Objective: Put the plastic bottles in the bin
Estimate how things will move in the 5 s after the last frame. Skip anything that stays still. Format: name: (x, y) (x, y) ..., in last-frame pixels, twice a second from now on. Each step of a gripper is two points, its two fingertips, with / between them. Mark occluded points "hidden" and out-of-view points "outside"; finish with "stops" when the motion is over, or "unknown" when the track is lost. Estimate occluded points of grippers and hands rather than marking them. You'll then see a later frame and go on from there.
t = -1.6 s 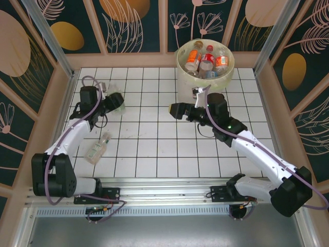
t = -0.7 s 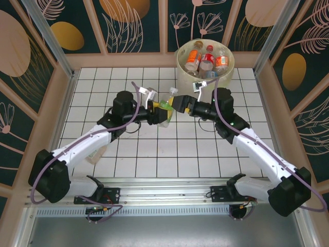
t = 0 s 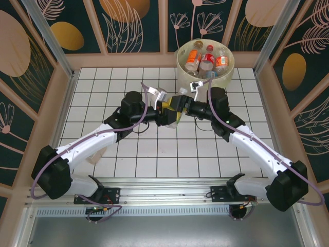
clear bottle with green label: (176, 109) (177, 107) (182, 103) (210, 70) (220, 58) (220, 60) stops
clear square bottle with pale label: (98, 149) (98, 149) (98, 149) (98, 149) (98, 149) (98, 149) (98, 149) (100, 148) (105, 148) (110, 147) (115, 147)
robot's left gripper: (175, 108)/(180, 113) (175, 106)/(182, 112) (169, 100)/(180, 110) (149, 100)/(164, 111) (123, 116)/(142, 118) (106, 130)/(126, 127) (98, 139)/(117, 133) (93, 140)/(111, 133) (92, 147)/(109, 140) (98, 150)/(114, 143) (108, 152)/(121, 146)
robot's right gripper: (168, 101)/(175, 103) (169, 100)/(176, 102) (174, 94)/(182, 96) (205, 60)/(215, 63) (216, 45)/(227, 50) (213, 47)/(224, 52) (215, 49)/(230, 55) (217, 45)/(235, 51) (209, 54)/(226, 58) (205, 67)/(220, 69) (198, 74)/(213, 75)

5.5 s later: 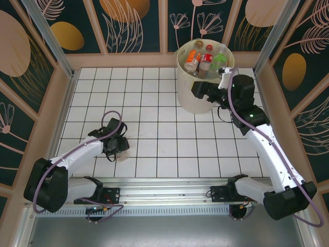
clear square bottle with pale label: (120, 148) (150, 121) (165, 119) (168, 119) (184, 91) (199, 65) (202, 58) (201, 59) (199, 60) stops
robot's left gripper: (115, 149)/(125, 146) (147, 124)/(156, 124) (162, 120)/(168, 124) (165, 119)/(172, 123) (160, 110)/(171, 117) (148, 108)/(162, 117) (148, 113)/(161, 121) (149, 115)/(162, 123) stops
robot's right gripper: (193, 84)/(207, 85) (182, 98)/(192, 101) (165, 104)/(174, 105) (163, 103)/(167, 104) (169, 89)/(174, 89) (201, 45)/(207, 47) (205, 36)/(211, 38) (203, 36)/(216, 40) (213, 30)/(226, 32) (207, 47)/(225, 50) (206, 48)/(225, 50)

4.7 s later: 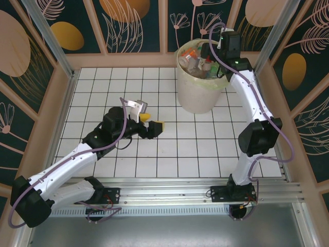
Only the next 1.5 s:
robot's left gripper: (151, 116)/(164, 123) (140, 108)/(156, 114) (108, 107)/(129, 106) (85, 124)/(104, 119)
robot's right gripper: (206, 48)/(225, 51) (209, 41)/(230, 44) (225, 78)/(246, 82) (227, 121)/(245, 126)

